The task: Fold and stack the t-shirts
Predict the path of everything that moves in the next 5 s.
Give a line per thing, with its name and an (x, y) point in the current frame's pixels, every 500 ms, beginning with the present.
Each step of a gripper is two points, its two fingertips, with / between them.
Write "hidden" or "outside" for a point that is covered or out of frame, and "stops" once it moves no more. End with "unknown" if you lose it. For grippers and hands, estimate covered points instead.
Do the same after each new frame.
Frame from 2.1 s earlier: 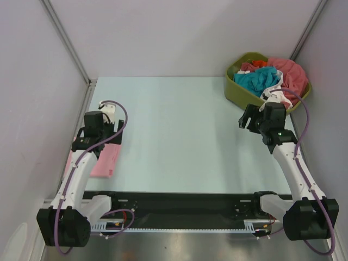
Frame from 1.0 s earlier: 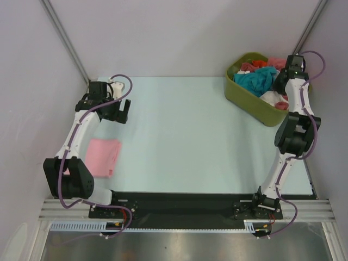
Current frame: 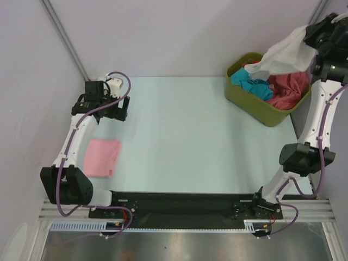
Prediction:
white t-shirt with robot arm print: (284, 57) (268, 56) (176, 104) (183, 130) (183, 130) (183, 130) (175, 128) (166, 128) (177, 131) (187, 137) (188, 137)
robot's left gripper: (109, 109)/(126, 115) (107, 108)/(125, 113) (107, 107)/(125, 113) (132, 124)/(142, 133) (142, 138)/(149, 147) (147, 139)/(147, 139) (118, 100)/(118, 100) (82, 38)/(82, 38) (170, 88)/(178, 95) (155, 108)/(163, 120) (138, 151)/(144, 164)
robot's right gripper: (309, 27)/(309, 27) outside (212, 86)/(212, 86) (211, 124)/(219, 124) (179, 131)/(188, 129) (182, 131)/(184, 130) (157, 115)/(157, 115) (148, 91)/(148, 91) (219, 118)/(219, 118) (239, 122)/(247, 127) (217, 149)/(227, 152)

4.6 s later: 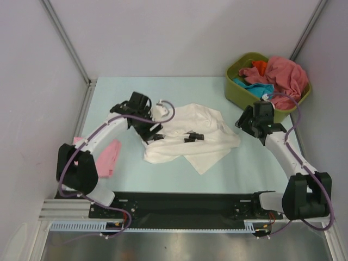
white t-shirt with robot arm print: (188, 137) (188, 137) (179, 129) (172, 129) (173, 142) (175, 149) (174, 148) (174, 142) (178, 93) (185, 91) (186, 131)
robot's left gripper: (144, 127)/(152, 139) (141, 150)/(147, 163) (149, 150)/(149, 150) (114, 100)/(114, 100) (151, 163)/(152, 171) (143, 156)/(147, 164) (145, 162)/(146, 164) (134, 127)/(134, 127) (86, 37)/(86, 37) (99, 89)/(99, 89) (122, 161)/(127, 173)
robot's right gripper: (237, 123)/(246, 129) (211, 156)/(222, 159) (212, 155)/(212, 155) (226, 102)/(226, 102) (248, 126)/(248, 126) (255, 137)/(255, 137) (254, 140)/(254, 140) (256, 124)/(256, 124) (266, 38)/(266, 38) (269, 76)/(269, 76) (244, 161)/(244, 161)

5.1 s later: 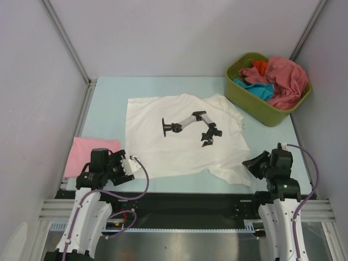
white t-shirt with robot arm print: (185, 137) (185, 137) (185, 136) (179, 119) (162, 80) (165, 64) (166, 64) (166, 72) (164, 71) (160, 48) (174, 87)
robot's left gripper: (120, 160)/(126, 175) (127, 174)/(127, 179) (118, 171)/(118, 171) (100, 142)/(100, 142) (78, 50)/(78, 50) (69, 34)/(69, 34) (60, 40)/(60, 40) (44, 28)/(44, 28) (61, 27)/(61, 27) (56, 20)/(56, 20) (88, 94)/(88, 94)
robot's right gripper: (244, 163)/(244, 163) (243, 164)/(243, 164) (252, 162)/(252, 162) (249, 142)/(249, 142) (220, 43)/(220, 43) (236, 16)/(236, 16) (256, 29)/(256, 29) (274, 5)/(274, 5) (241, 4)/(241, 4) outside (240, 77)/(240, 77)

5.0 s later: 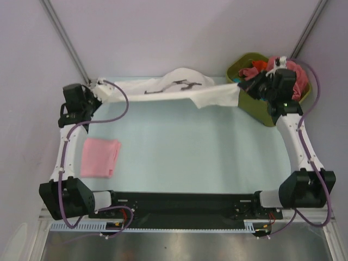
white t-shirt with robot arm print: (175, 90) (177, 120) (182, 129) (180, 122) (180, 120) (180, 120) (181, 119) (183, 122) (186, 133) (189, 145) (190, 146)
robot's left gripper: (91, 101)/(91, 101) (108, 153)/(108, 153) (109, 160)/(109, 160) (111, 137)/(111, 137) (114, 131)/(114, 131) (106, 120)/(111, 125) (121, 145)/(124, 152) (122, 146)/(122, 146) (125, 158)/(125, 158) (121, 156)/(126, 171) (118, 116)/(128, 121)
robot's right gripper: (240, 84)/(240, 84) (240, 150)/(240, 150) (246, 155)/(246, 155) (238, 123)/(238, 123) (234, 115)/(234, 115) (237, 116)/(245, 119) (238, 134)/(245, 137) (247, 143)/(247, 143) (263, 158)/(263, 158) (271, 150)/(276, 158) (229, 107)/(236, 107)

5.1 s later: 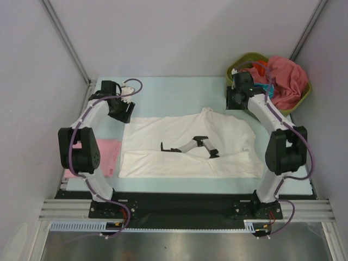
white t-shirt with robot arm print: (190, 146) (190, 146) (189, 147) (189, 148) (189, 153) (189, 156) stops
robot's left gripper: (119, 117)/(129, 121) (124, 121)/(133, 124) (131, 120)/(131, 120) (129, 117)/(129, 117) (125, 140)/(125, 140) (124, 139)/(124, 139) (124, 138)/(124, 138) (123, 137)/(123, 137) stops
robot's right gripper: (228, 108)/(234, 108) (217, 116)/(225, 114) (220, 118)/(220, 118) (222, 118)/(222, 118) (216, 155)/(223, 153) (218, 124)/(225, 123) (200, 135)/(205, 134) (217, 134)/(217, 134) (235, 166)/(236, 166) (234, 148)/(241, 152) (225, 144)/(230, 146)

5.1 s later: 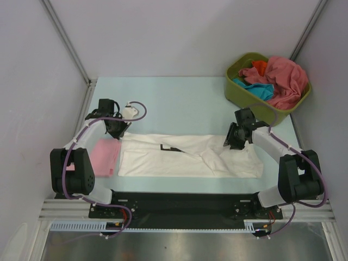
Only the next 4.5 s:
white t-shirt with robot arm print: (189, 156) (189, 156) (187, 150) (187, 148) (188, 151) (188, 151) (188, 150) stops
robot's left gripper: (123, 135)/(123, 135) (122, 135)/(122, 135) (122, 114)/(122, 114) (124, 128)/(124, 129) (124, 138)/(128, 144) (126, 141)/(128, 144) (124, 128)/(124, 128) (123, 121)/(123, 121) stops
robot's right gripper: (224, 145)/(230, 147) (229, 149)/(229, 149) (240, 120)/(240, 120) (242, 123)/(242, 123) (242, 125)/(242, 125) (242, 127)/(242, 127) (242, 122)/(242, 122) (242, 121)/(249, 123) (235, 131)/(243, 135) (231, 134)/(237, 138)

